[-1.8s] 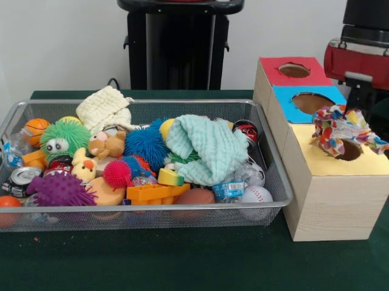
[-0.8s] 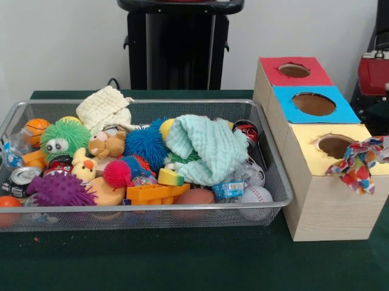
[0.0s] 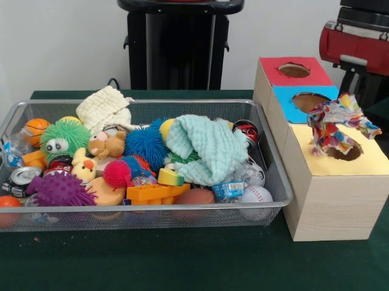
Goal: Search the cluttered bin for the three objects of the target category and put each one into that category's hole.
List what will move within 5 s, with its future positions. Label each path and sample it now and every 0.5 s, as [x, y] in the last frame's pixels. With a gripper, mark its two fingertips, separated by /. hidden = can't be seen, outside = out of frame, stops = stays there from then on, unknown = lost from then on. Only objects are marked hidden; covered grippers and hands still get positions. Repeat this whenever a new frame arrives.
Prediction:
crumpled colorful paper: [340, 124] [350, 124] [354, 129] [354, 136] [350, 141] [334, 142] [329, 145] [331, 147] [333, 145] [338, 140] [333, 142]
gripper: [341, 117]/[341, 117] [356, 115]/[356, 115] [367, 126]/[367, 126] [365, 139]/[365, 139] [361, 149]/[361, 149] [339, 149]/[339, 149] [329, 150]/[329, 150] [331, 157]/[331, 157] [332, 156]/[332, 156] [337, 144]/[337, 144] [339, 163]/[339, 163]

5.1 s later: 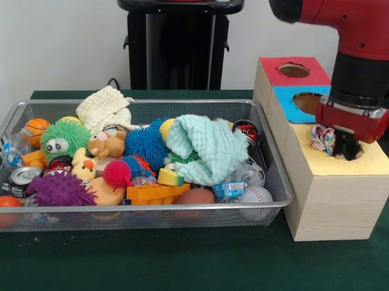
crumpled colorful paper: [331, 144] [329, 145] [329, 142] [323, 135] [322, 130] [321, 135] [333, 144] [336, 146] stops
sorting box with three holes: [322, 149] [320, 149] [319, 149] [319, 145] [320, 141] [320, 147] stops
gripper: [336, 171]/[336, 171] [338, 179]/[338, 179] [335, 167]/[330, 165] [342, 151]/[324, 146] [344, 145]/[325, 140] [340, 142]/[326, 138] [298, 105]/[298, 105] [277, 84]/[277, 84] [283, 88]/[283, 88] [264, 87]/[263, 87] [212, 84]/[195, 77]

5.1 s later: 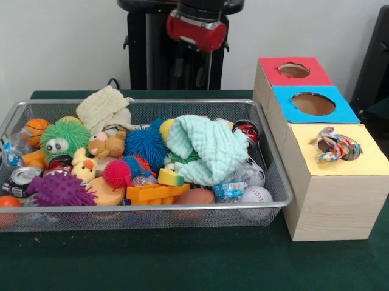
mint green cloth: [207, 149] [207, 149] [207, 149] [207, 149] [207, 149] [207, 149] [207, 149] [208, 149] [209, 149] [216, 151] [220, 152]
gripper: [186, 83]/[170, 77] [177, 86]/[160, 81] [184, 92]/[167, 87] [192, 91]/[173, 88] [216, 81]/[194, 79] [172, 99]/[149, 96] [137, 154]/[117, 149] [158, 166]/[139, 158] [178, 158]/[159, 150] [209, 153]/[191, 146] [222, 151]/[205, 144]

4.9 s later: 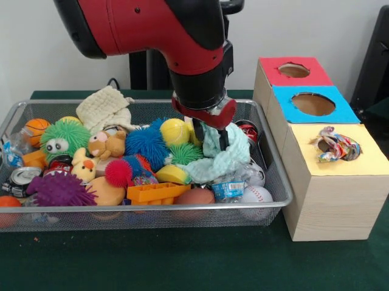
mint green cloth: [219, 152] [221, 150] [221, 150] [188, 146] [140, 142] [119, 142] [125, 142] [169, 147] [206, 145] [223, 142] [230, 140]
yellow tennis ball: [174, 133] [176, 132] [174, 133] hidden [146, 116] stops
gripper: [219, 149]/[201, 142] [225, 159]/[208, 152] [211, 158]/[210, 158] [179, 147]/[179, 147] [110, 139]/[109, 139] [84, 139]/[83, 139] [93, 138]/[92, 138] [164, 138]/[163, 138] [214, 131]/[214, 130] [238, 127]/[223, 125] [224, 126]/[205, 123]

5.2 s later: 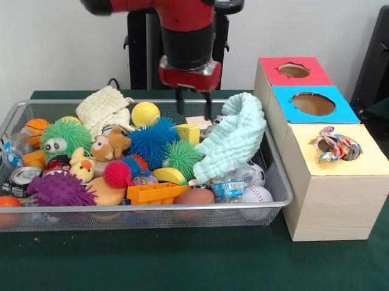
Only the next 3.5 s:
gripper: [206, 121]/[186, 117] [153, 96]/[134, 91] [141, 79]/[123, 75] [127, 81]/[110, 81] [103, 95]/[87, 94] [106, 112]/[90, 112] [106, 113]/[89, 112] [127, 101]/[110, 100]

